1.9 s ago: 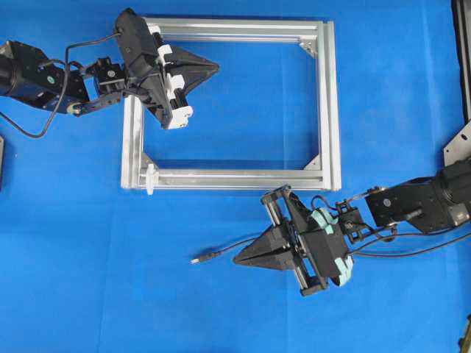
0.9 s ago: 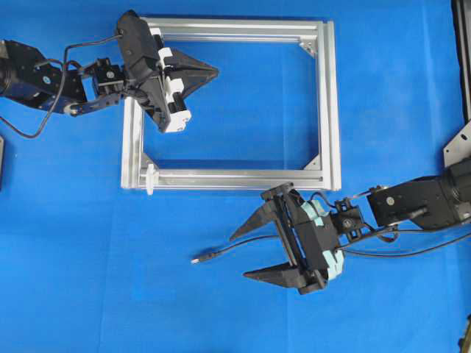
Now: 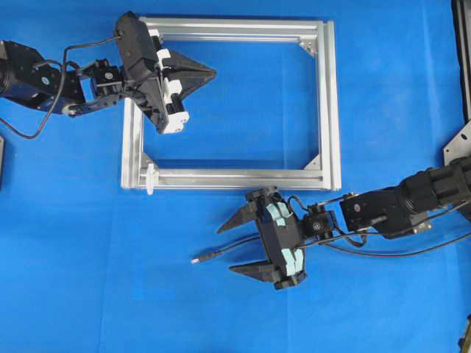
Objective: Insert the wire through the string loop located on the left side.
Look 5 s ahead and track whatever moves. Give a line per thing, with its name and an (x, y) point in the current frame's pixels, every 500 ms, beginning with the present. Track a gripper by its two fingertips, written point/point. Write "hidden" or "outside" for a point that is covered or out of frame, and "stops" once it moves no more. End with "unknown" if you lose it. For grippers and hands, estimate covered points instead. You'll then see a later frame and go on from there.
black wire with plug: (328, 249) (327, 249) (327, 248) (327, 246) (327, 246) (327, 245) (326, 237) (324, 215) (320, 202) (315, 202) (313, 204)
robot's right gripper: (231, 275)/(221, 234) (229, 255)/(228, 252) (228, 254)/(228, 253) (230, 251)/(230, 251) (231, 251)/(231, 251) (231, 251)/(231, 251) (226, 232)/(226, 232) (220, 183)/(220, 182) (219, 181)/(219, 180) (203, 181)/(203, 180) (203, 181)/(203, 180)

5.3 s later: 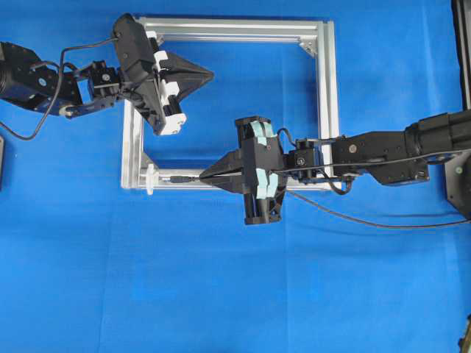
black wire with plug: (313, 204) (313, 204) (313, 204) (312, 204) (297, 210) (293, 210) stops
robot's left gripper: (212, 74)/(213, 77) (212, 74)/(213, 77) (212, 74)/(213, 77) (212, 74)/(213, 77) (212, 74)/(213, 77) (212, 74)/(213, 77) (208, 76)/(209, 79) (152, 78)/(153, 81) (113, 83)/(114, 87) (119, 109)/(120, 112) (116, 179)/(115, 182)
robot's right gripper: (203, 181)/(203, 180) (203, 181)/(203, 180) (203, 181)/(203, 180) (199, 181)/(199, 180) (171, 183)/(171, 182) (156, 179)/(156, 178) stops

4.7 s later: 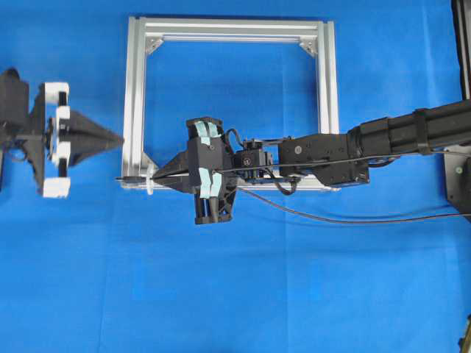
black wire with plug: (290, 210) (290, 210) (290, 210) (290, 210) (290, 210) (290, 210) (290, 210) (290, 210) (288, 211) (278, 213) (266, 213)
robot's left gripper: (120, 140)/(120, 144) (116, 181)/(115, 185) (121, 163)/(114, 201) (126, 156)/(119, 206) (142, 161)/(137, 207) (142, 161)/(137, 207) (142, 162)/(137, 205) (140, 177)/(140, 184) (139, 177)/(138, 184) (121, 176)/(120, 183) (90, 173)/(89, 180)
robot's right gripper: (155, 179)/(155, 178) (155, 179)/(155, 178) (156, 179)/(156, 178) (155, 179)/(155, 178) (155, 179)/(155, 178) (155, 179)/(155, 178) (155, 179)/(155, 178) (156, 179)/(156, 178) (157, 188)/(157, 169) (158, 203)/(159, 157) (159, 204)/(160, 157)

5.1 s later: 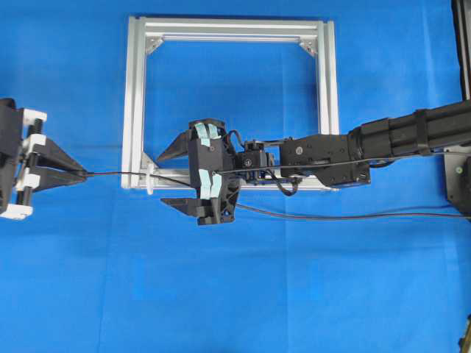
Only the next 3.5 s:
robot's left gripper: (84, 173)/(83, 180) (72, 171)/(71, 178) (74, 173)/(73, 181) (78, 152)/(74, 196) (77, 141)/(69, 188) (69, 128)/(62, 177) stops
robot's right gripper: (159, 204)/(160, 157) (159, 204)/(160, 158) (159, 205)/(160, 159) (159, 205)/(160, 159) (156, 198)/(157, 147) (156, 192)/(157, 138) stops

